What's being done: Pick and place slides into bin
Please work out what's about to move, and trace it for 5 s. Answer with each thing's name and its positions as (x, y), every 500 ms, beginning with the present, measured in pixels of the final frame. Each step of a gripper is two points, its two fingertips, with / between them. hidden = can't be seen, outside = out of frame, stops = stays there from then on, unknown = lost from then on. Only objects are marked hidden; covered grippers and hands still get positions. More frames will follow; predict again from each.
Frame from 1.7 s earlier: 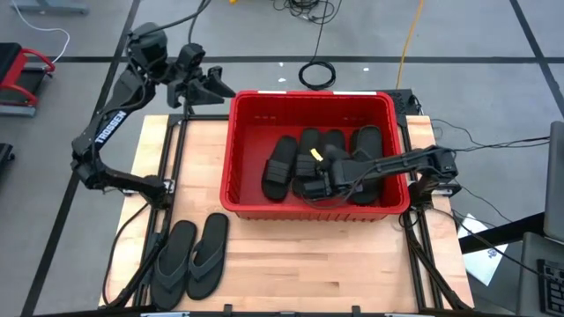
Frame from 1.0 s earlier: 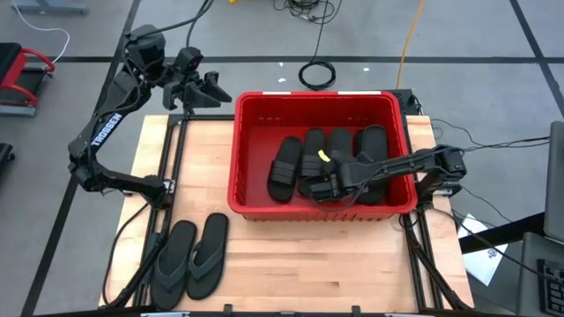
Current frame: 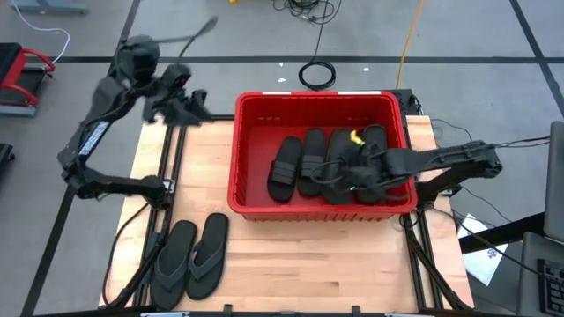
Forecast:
black flip-flop with grey straps: (208, 256) (208, 256) (208, 256) (208, 256) (208, 256) (208, 256) (213, 277) (215, 281) (238, 218) (279, 165) (302, 156)
robot's left gripper: (213, 120)/(200, 123) (178, 186)/(178, 188) (180, 216)/(180, 217) (202, 236)/(201, 237) (214, 265)/(215, 274) (209, 263)/(216, 276) (212, 283)/(212, 284) (203, 294)/(203, 294) (219, 218)/(219, 218) (274, 162)/(274, 162) (302, 152)/(302, 152)
robot's right gripper: (338, 164)/(345, 157) (324, 149)/(324, 149) (319, 166)/(319, 166) (329, 154)/(329, 154) (343, 145)/(344, 143) (354, 148)/(354, 145) (357, 147)/(358, 144) (357, 147)/(358, 144) (356, 147)/(357, 144) (353, 142)/(353, 139) (344, 145)/(344, 142)

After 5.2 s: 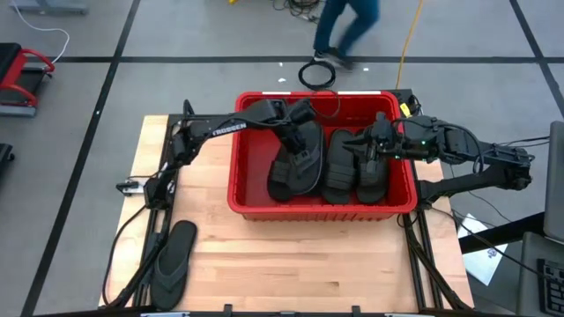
black flip-flop with grey straps: (306, 158) (308, 163) (308, 165) (307, 171) stops
black flip-flop with grey straps: (173, 265) (173, 265) (173, 265) (173, 265) (173, 265) (173, 265) (173, 265) (177, 268) (187, 277) (223, 210) (261, 145)
robot's left gripper: (306, 159)/(306, 159) (310, 166)/(310, 166) (311, 158)/(313, 169) (266, 138)/(266, 158) (191, 198)/(191, 199) (182, 255)/(184, 261) (174, 260)/(179, 275) (179, 270)/(181, 276) (181, 293)/(181, 293) (211, 214)/(211, 214) (262, 151)/(262, 151)

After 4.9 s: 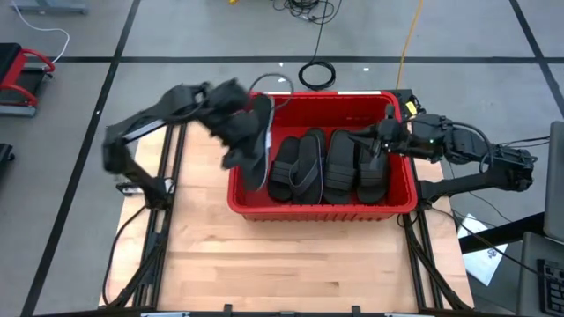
black flip-flop with grey straps: (256, 143) (277, 153) (280, 161) stops
robot's left gripper: (254, 159)/(254, 159) (278, 157)/(278, 157) (284, 163)/(284, 163) (287, 168)/(287, 168) (287, 163)/(288, 166) (285, 158)/(287, 166) (278, 151)/(276, 160) (258, 152)/(258, 152) (239, 151)/(239, 151) (241, 156)/(241, 156) (241, 158)/(241, 158)
robot's right gripper: (349, 135)/(350, 133) (357, 138)/(357, 138) (355, 155)/(355, 155) (359, 163)/(359, 163) (362, 164)/(362, 164) (362, 164)/(362, 164) (363, 167)/(363, 167) (371, 166)/(371, 166) (362, 176)/(362, 176) stops

